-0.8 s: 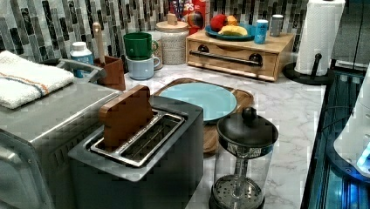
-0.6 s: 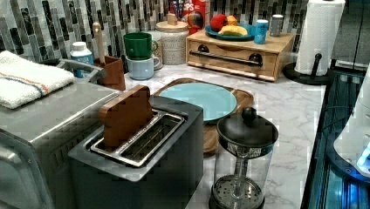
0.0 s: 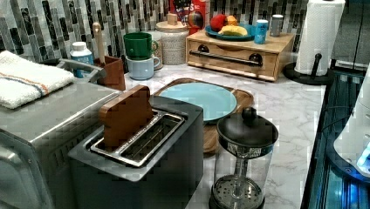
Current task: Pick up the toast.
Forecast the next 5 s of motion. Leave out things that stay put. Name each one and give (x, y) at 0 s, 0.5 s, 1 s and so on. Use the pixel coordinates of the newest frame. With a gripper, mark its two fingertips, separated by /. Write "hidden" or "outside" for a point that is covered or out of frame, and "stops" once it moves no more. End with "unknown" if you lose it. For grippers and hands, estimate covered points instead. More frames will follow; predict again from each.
brown toast slice: (128, 124) (128, 124) (128, 124) (128, 124) (128, 124) (128, 124) (128, 124) (128, 124) (130, 125) (126, 114) (121, 89)
black gripper with blue fingers: (187, 25)/(190, 25) (185, 30)/(188, 30) (157, 39)/(161, 38) (139, 47)/(151, 48) (98, 50)/(132, 56) (73, 56)/(116, 64) (87, 84)/(127, 89) (116, 115)/(149, 120) (131, 118)/(139, 121) (126, 107)/(133, 110) (122, 81)/(128, 84)

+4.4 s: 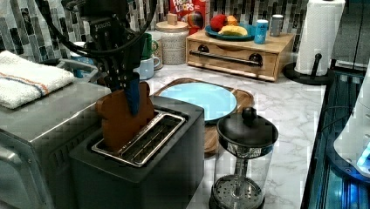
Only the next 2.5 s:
brown toast slice: (127, 120) (122, 94) (116, 69) (111, 44) (139, 27) (168, 15)
black gripper with blue fingers: (127, 112)/(134, 115) (123, 86)/(129, 89) (119, 60)/(124, 63) (115, 35)/(119, 37) (143, 20)/(146, 23) (171, 12)/(174, 13)

